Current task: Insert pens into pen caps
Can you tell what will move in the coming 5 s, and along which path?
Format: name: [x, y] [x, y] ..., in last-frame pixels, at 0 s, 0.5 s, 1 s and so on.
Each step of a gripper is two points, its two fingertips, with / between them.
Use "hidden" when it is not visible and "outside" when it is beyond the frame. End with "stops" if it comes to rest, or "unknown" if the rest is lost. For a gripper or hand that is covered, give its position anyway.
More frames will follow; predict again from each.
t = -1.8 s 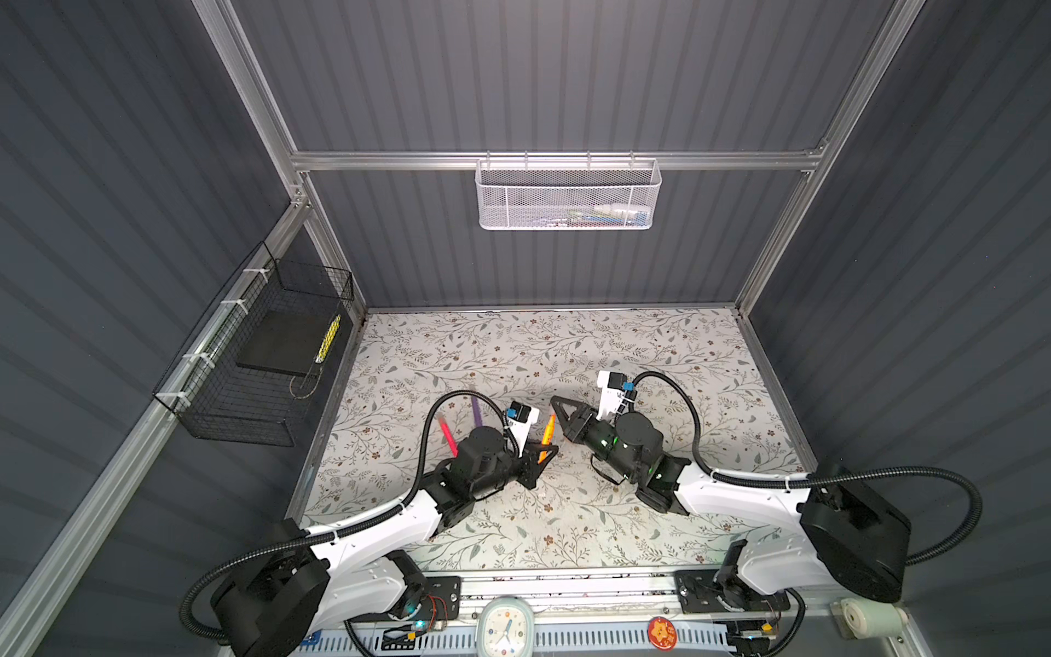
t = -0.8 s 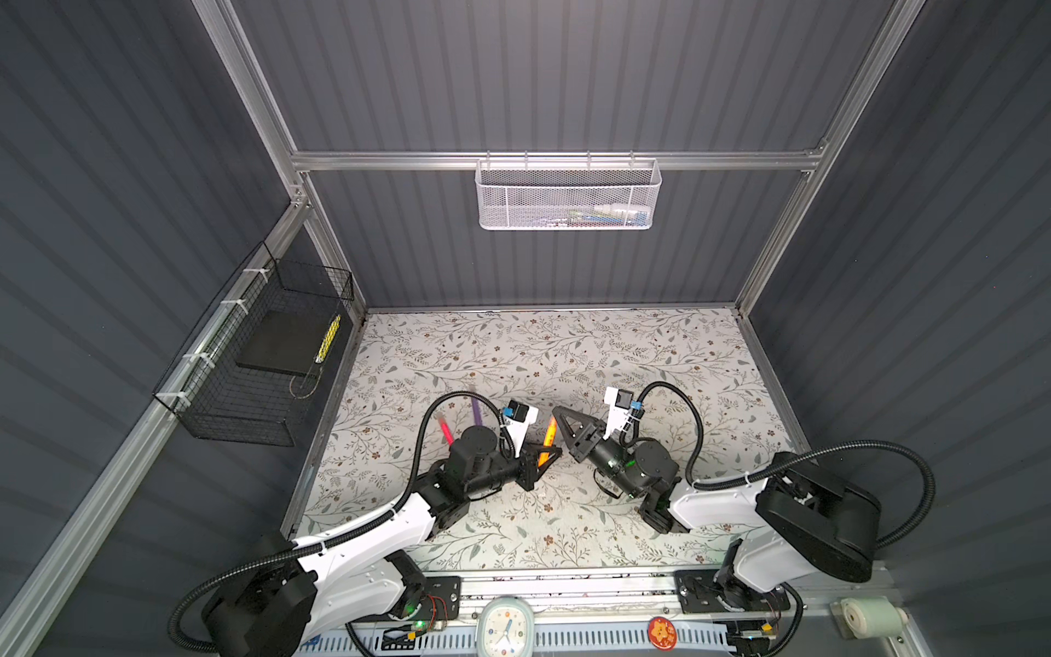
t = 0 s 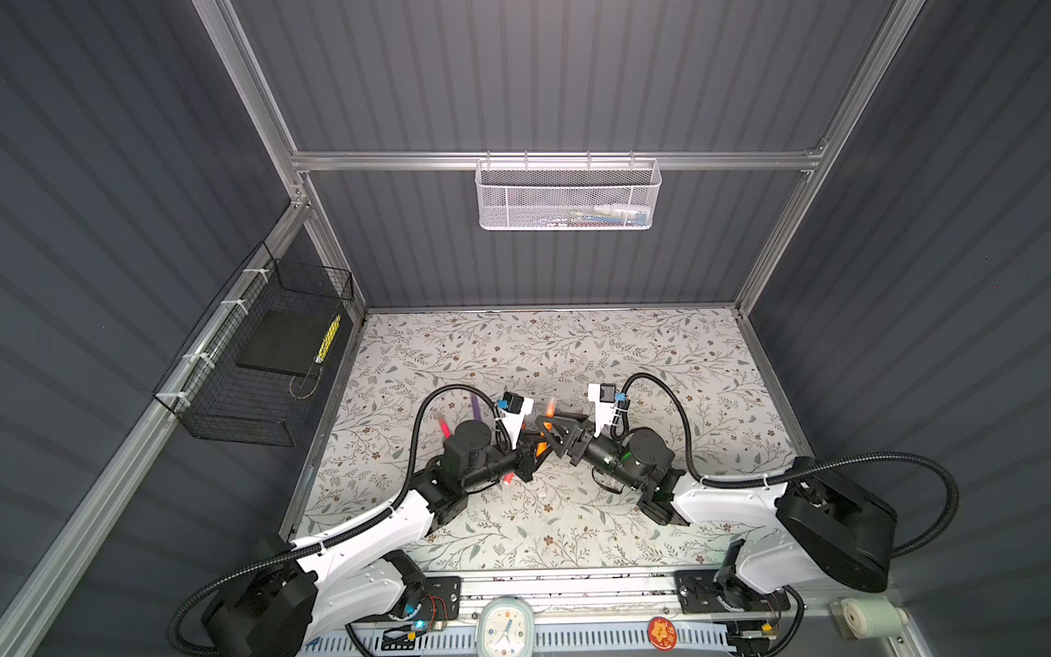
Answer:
orange pen: [544, 434] [544, 432] [543, 433] [542, 435] [543, 436] [543, 435] [535, 424] hidden hidden hidden [463, 435]
left gripper: [547, 440]/[553, 445] [552, 435]/[558, 440] [551, 437]/[558, 441] [550, 438]/[557, 443] [550, 440]/[557, 445] [548, 440]/[555, 445] [539, 430]/[546, 435] [510, 433]/[518, 436] [480, 439]/[491, 440] [469, 437]/[481, 437] [462, 435]/[475, 435]
right gripper: [545, 414]/[537, 424] [558, 391]/[544, 401] [553, 392]/[542, 400] [548, 392]/[541, 398] [547, 395]/[543, 400] [552, 400]/[546, 406] [555, 414]/[544, 423] [587, 422]/[566, 429] [606, 429]/[583, 430] stops

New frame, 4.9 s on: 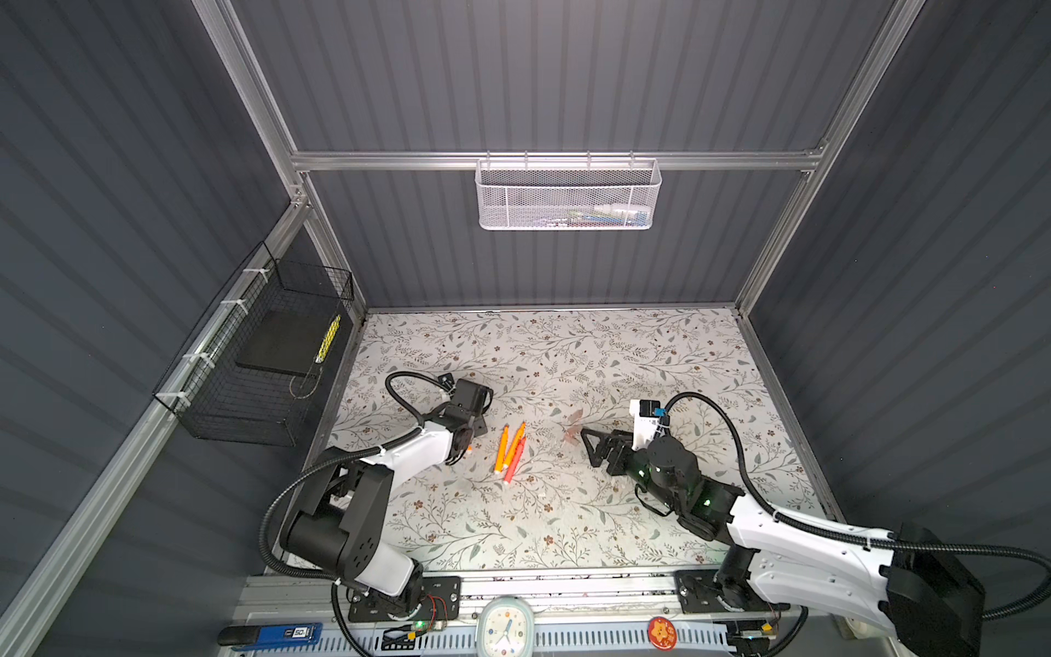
orange pen: [502, 448] [502, 448] [502, 448] [502, 448] [502, 448] [502, 448] [507, 441] [518, 423] [523, 430] [528, 436] [530, 441]
left gripper: [463, 435]/[476, 435] [462, 433]/[480, 431] [471, 435]/[492, 434] [495, 452]/[514, 455] [496, 455]/[513, 458] [498, 455]/[513, 458] [504, 446]/[515, 450] [517, 425]/[525, 430] [521, 429]/[529, 434] [526, 434]/[533, 439] [529, 438]/[535, 444]
right gripper: [601, 432]/[581, 430] [601, 433]/[581, 431] [601, 434]/[581, 432] [601, 433]/[582, 431] [601, 433]/[582, 431] [601, 432]/[582, 431] [598, 429]/[580, 428] [587, 426]/[570, 425] [566, 423]/[553, 425] [545, 419]/[536, 424] [531, 418]/[525, 425]

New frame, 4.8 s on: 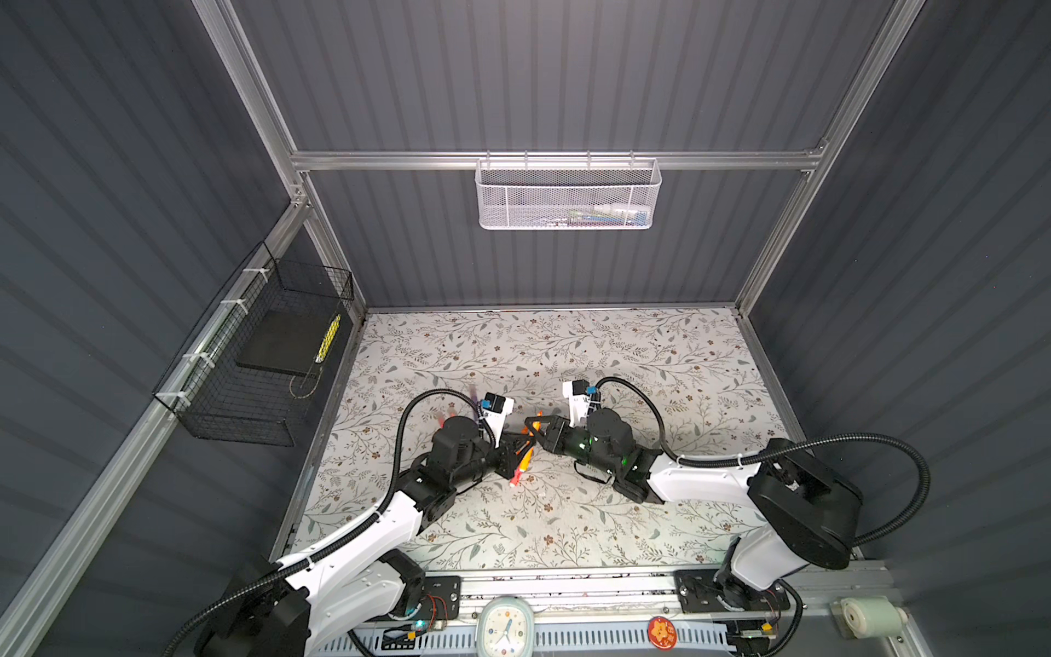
orange pen: [530, 440] [530, 442] [529, 443] [524, 439] [509, 430] [499, 434] stops
left gripper: [529, 437]/[535, 442] [529, 440]/[535, 446] [530, 442]/[536, 449] [527, 440]/[534, 445] [513, 433]/[522, 436] [504, 436]/[512, 439] stops
right gripper: [532, 417]/[525, 424] [531, 420]/[524, 427] [528, 422]/[522, 428] [535, 422]/[526, 426] [567, 423]/[554, 425] [592, 431]/[581, 435] [575, 434]/[567, 445] [571, 431]/[566, 443] [571, 428]/[567, 441] stops

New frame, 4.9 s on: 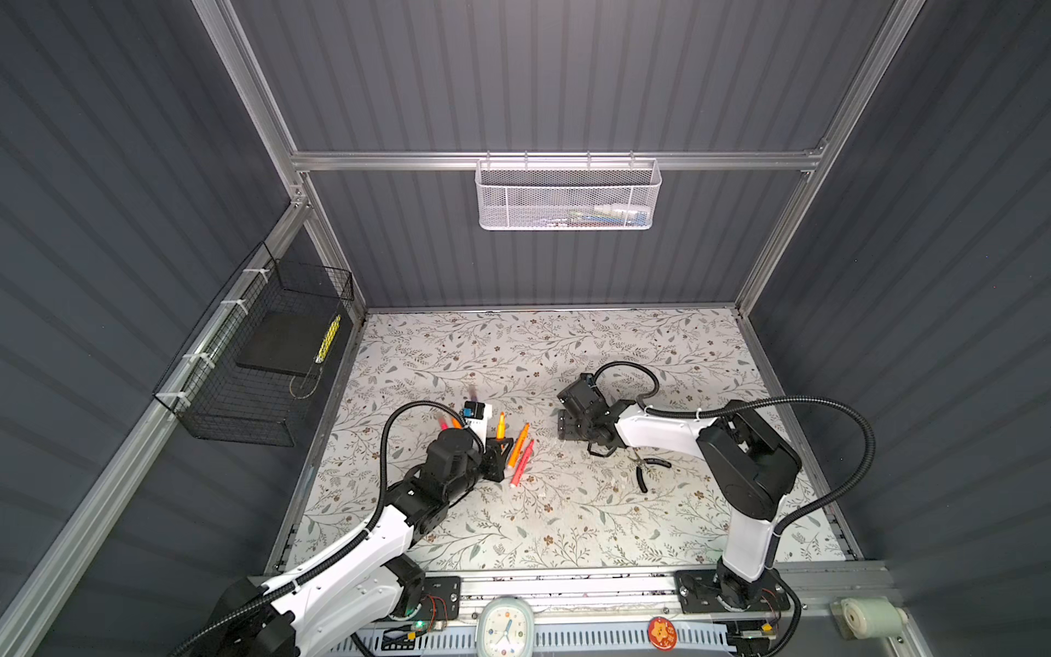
orange pen: [501, 435] [501, 435] [501, 435] [501, 435] [501, 434] [501, 436] [515, 440] [550, 458] [565, 457] stops
left gripper: [506, 437]/[514, 440] [506, 437]/[514, 440] [506, 437]/[514, 440] [506, 437]/[514, 440] [504, 437]/[513, 440] [507, 438]/[515, 442] [522, 442]/[529, 447] [557, 463]/[563, 468] [571, 462]/[578, 466] stops
right gripper: [563, 424]/[560, 437] [569, 429]/[568, 442] [572, 432]/[572, 444] [571, 432]/[571, 443] [570, 432]/[570, 441] [576, 435]/[576, 442] [606, 417]/[602, 422] [619, 399]/[614, 404] [603, 396]/[598, 401] [586, 402]/[581, 407] [571, 411]/[568, 416]

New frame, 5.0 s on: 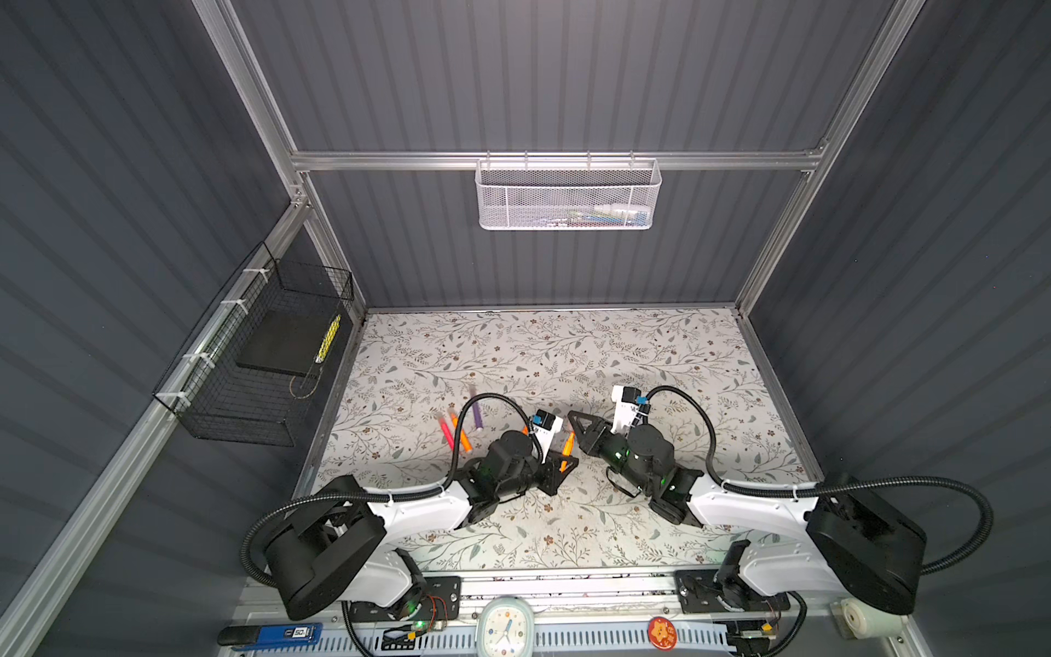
right gripper: [571, 411]/[568, 416] [576, 407]/[572, 411] [576, 406]/[572, 411] [576, 407]/[571, 412] [568, 413]/[563, 418] [569, 420]/[564, 425] [588, 414]/[573, 419] [603, 406]/[583, 404] [573, 407]/[558, 408] [565, 407]/[555, 411] [562, 408]/[557, 412]

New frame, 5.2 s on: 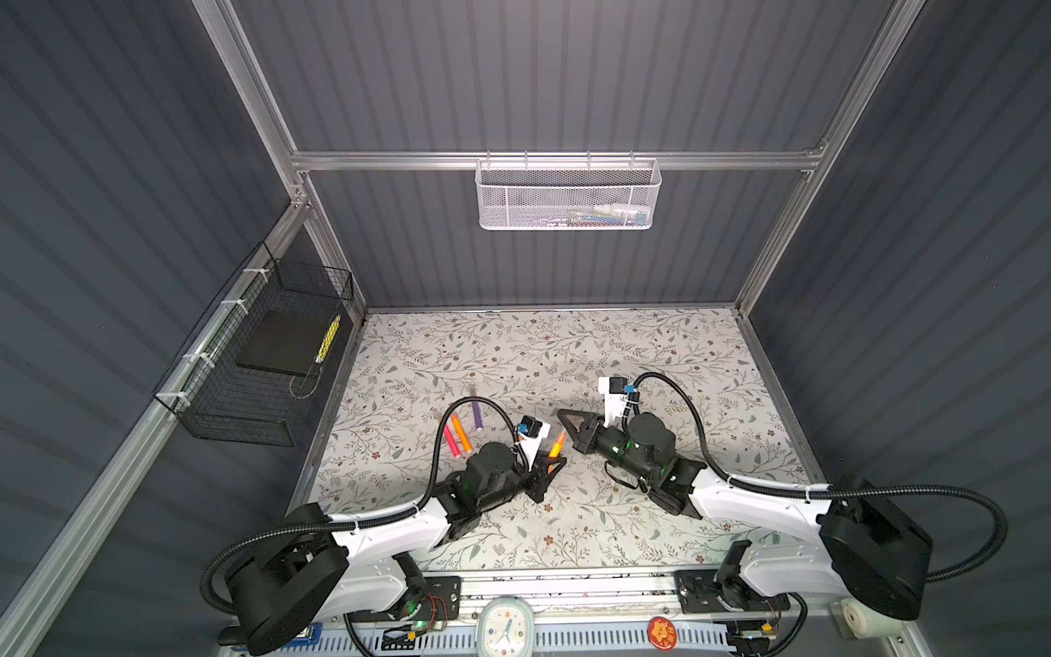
orange pen: [555, 452] [554, 451] [553, 450] [551, 448] [543, 443] [534, 443] [535, 447] [535, 446] [530, 440] [512, 417] [504, 439]
translucent pen cap: [563, 432] [563, 432] [563, 432] [561, 432] [554, 427] [545, 429] [547, 430] [546, 431] [539, 425] [516, 399] [504, 419]
left gripper: [560, 457]/[567, 462] [560, 456]/[567, 461] [560, 455]/[566, 460] [558, 453]/[564, 458] [551, 447]/[558, 452] [542, 447]/[549, 452] [544, 450]/[550, 455] [543, 451]/[549, 454] [537, 443]/[544, 447] [519, 416]/[527, 419] [501, 450]/[511, 453]
right gripper: [562, 409]/[557, 412] [558, 413]/[553, 418] [555, 417]/[548, 424] [553, 417]/[546, 423] [548, 409]/[541, 417] [542, 411]/[535, 420] [544, 412]/[537, 422] [542, 413]/[536, 424] [537, 407]/[532, 419] [555, 442]/[537, 447] [590, 443]/[567, 442]

